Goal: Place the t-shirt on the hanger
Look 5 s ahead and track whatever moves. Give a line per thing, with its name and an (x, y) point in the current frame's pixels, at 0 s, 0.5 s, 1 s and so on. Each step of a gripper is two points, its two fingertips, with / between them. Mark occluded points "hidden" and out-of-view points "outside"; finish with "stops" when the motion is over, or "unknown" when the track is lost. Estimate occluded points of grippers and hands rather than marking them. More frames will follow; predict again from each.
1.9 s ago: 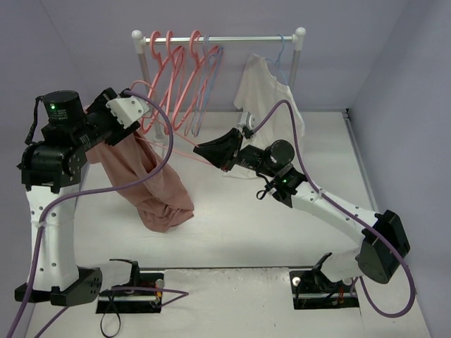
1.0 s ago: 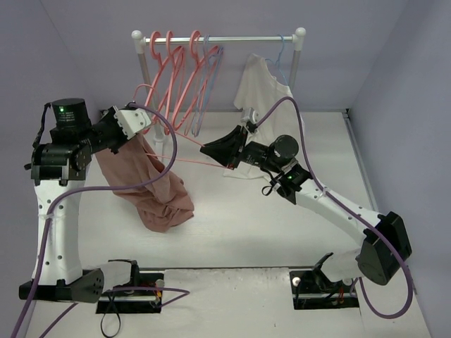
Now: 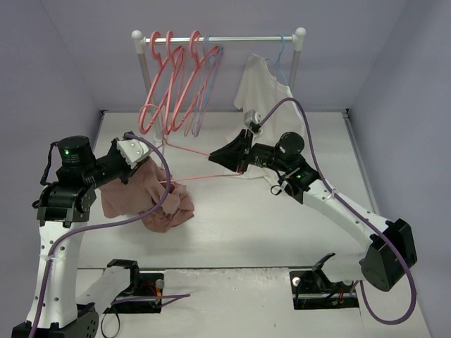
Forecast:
dusty pink t-shirt: (145, 194) (146, 193) (145, 193) (147, 197) (151, 197) (152, 197) (152, 198) (156, 198) (174, 194) (181, 189) (186, 187)
thin pink wire hanger: (173, 155) (171, 152) (164, 149) (164, 153) (167, 150) (168, 149) (169, 151) (170, 158) (177, 169) (179, 170) (181, 165)
robot's left gripper: (150, 155)/(150, 156) (155, 153)/(155, 153) (150, 151)/(150, 151) (147, 159)/(147, 159) (153, 157)/(154, 157) (153, 156)/(153, 156) (156, 157)/(156, 157) (151, 162)/(151, 162) (157, 175)/(157, 175) (157, 177)/(157, 177) (156, 167)/(156, 167)
robot's right gripper: (210, 156)/(210, 156) (212, 153)/(212, 153) (217, 146)/(222, 137) (226, 144)/(233, 138) (201, 172)/(208, 171) (173, 186)/(181, 185) (170, 198)/(177, 198) (199, 183)/(200, 183) (230, 157)/(230, 157) (237, 147)/(237, 147) (241, 141)/(241, 141)

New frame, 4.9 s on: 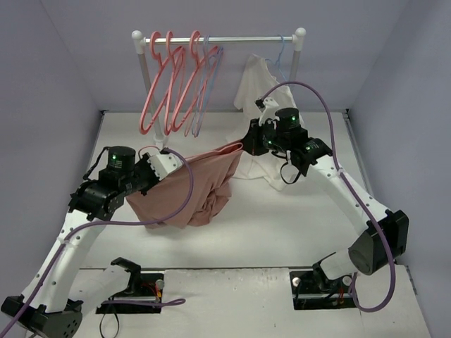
dusty pink t-shirt: (185, 188) (190, 184) (196, 179) (205, 170) (204, 171) (199, 185) (199, 193) (194, 191) (194, 191) (200, 191) (214, 179)
thin pink wire hanger: (180, 166) (183, 159) (186, 153) (193, 145) (192, 142) (191, 157) (193, 169) (192, 169) (195, 169) (200, 166) (209, 143)
robot's left gripper: (157, 172)/(157, 172) (154, 159)/(154, 159) (158, 160)/(158, 160) (165, 151)/(165, 151) (169, 143)/(169, 143) (173, 166)/(173, 167) (179, 173)/(179, 173) (176, 172)/(176, 172) (181, 174)/(181, 174) (180, 169)/(180, 169) (131, 134)/(148, 148)
robot's right gripper: (240, 144)/(240, 144) (244, 141)/(244, 141) (251, 138)/(251, 138) (254, 124)/(254, 124) (225, 119)/(225, 119) (221, 151)/(222, 151) (223, 153)/(231, 147) (245, 160)/(250, 148) (225, 177)/(228, 163) (225, 177)/(225, 177) (235, 155)/(235, 155)

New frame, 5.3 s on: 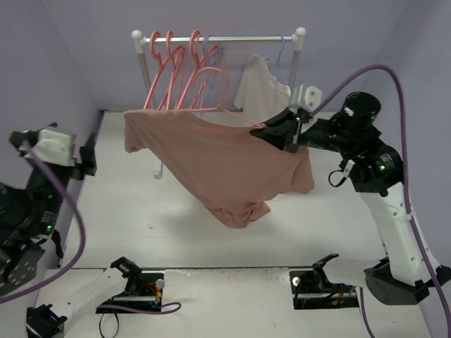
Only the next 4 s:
dusty pink t-shirt: (225, 162) (206, 177) (215, 203) (240, 206) (240, 173) (240, 140) (233, 140) stops
thin pink wire hanger: (217, 117) (218, 119) (231, 136) (258, 143) (254, 108) (251, 73) (250, 82) (251, 84) (251, 87)
robot's left gripper: (68, 121)/(97, 129) (31, 115)/(65, 118) (54, 114)/(85, 119) (66, 115)/(95, 120) (91, 112)/(117, 118) (96, 112)/(121, 119) (119, 127)/(141, 133) (111, 125)/(139, 130) (91, 148)/(122, 150)
robot's right gripper: (249, 130)/(249, 130) (244, 133)/(244, 133) (268, 154)/(269, 154) (276, 156)/(276, 156) (278, 86)/(278, 86) (259, 89)/(259, 89) (253, 108)/(255, 107) (265, 93)/(294, 88) (337, 136)/(371, 143)

